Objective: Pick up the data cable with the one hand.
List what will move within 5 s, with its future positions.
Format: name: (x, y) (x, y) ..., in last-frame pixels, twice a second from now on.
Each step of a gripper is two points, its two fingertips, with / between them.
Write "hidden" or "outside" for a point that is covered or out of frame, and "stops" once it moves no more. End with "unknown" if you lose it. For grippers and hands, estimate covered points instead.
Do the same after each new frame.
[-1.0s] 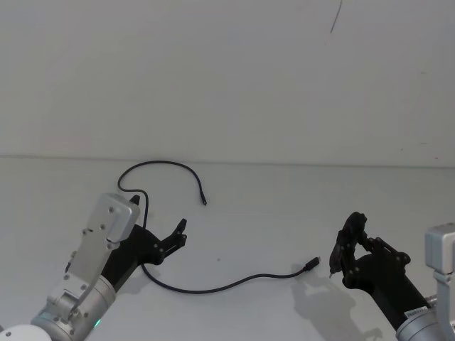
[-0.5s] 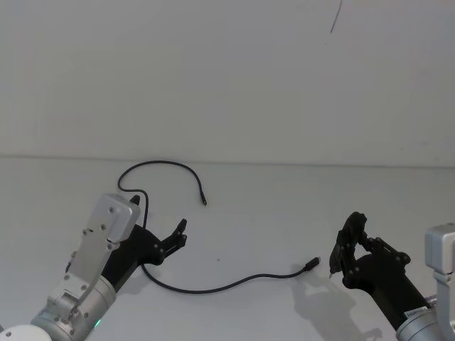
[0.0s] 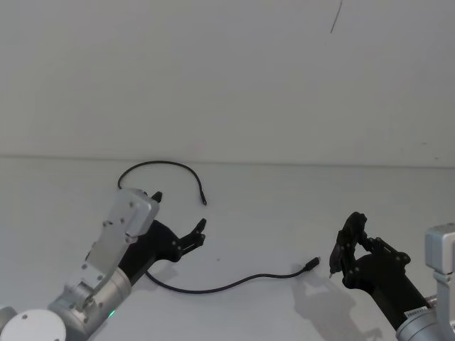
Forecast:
black data cable: (198, 235) (198, 235) (198, 235) (198, 235) (198, 235) (198, 235) (198, 235) (198, 235) (198, 235) (199, 229) (203, 220)
robot's left gripper: (164, 192)/(206, 220) (209, 193)/(245, 226) (251, 210)/(278, 247) (261, 230)/(282, 267) (260, 238)/(279, 275) (265, 249)/(282, 287) (261, 253)/(278, 291) (259, 261)/(272, 288) (260, 269)/(265, 280) (266, 260)/(268, 263) (269, 243)/(271, 246)

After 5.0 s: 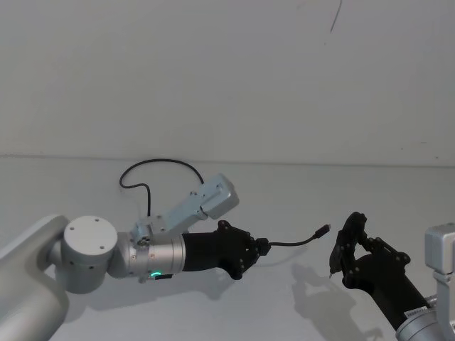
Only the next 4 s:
black data cable: (203, 220) (197, 225) (192, 233) (191, 236) (189, 238) stops
black test pen: (346, 242) (346, 242) (346, 240) (346, 235) (346, 223) (343, 220) (338, 222) (335, 221) (333, 224)
robot's left gripper: (269, 243)/(271, 246) (254, 255)/(255, 258) (243, 268)/(244, 272) (239, 274)/(240, 277) stops
robot's right gripper: (343, 236)/(356, 233) (343, 236)/(356, 233) (343, 236)/(356, 233) (343, 234)/(356, 230) (344, 215)/(357, 213) (340, 212)/(353, 210) (336, 215)/(349, 214) (333, 214)/(346, 213) (331, 218)/(343, 216)

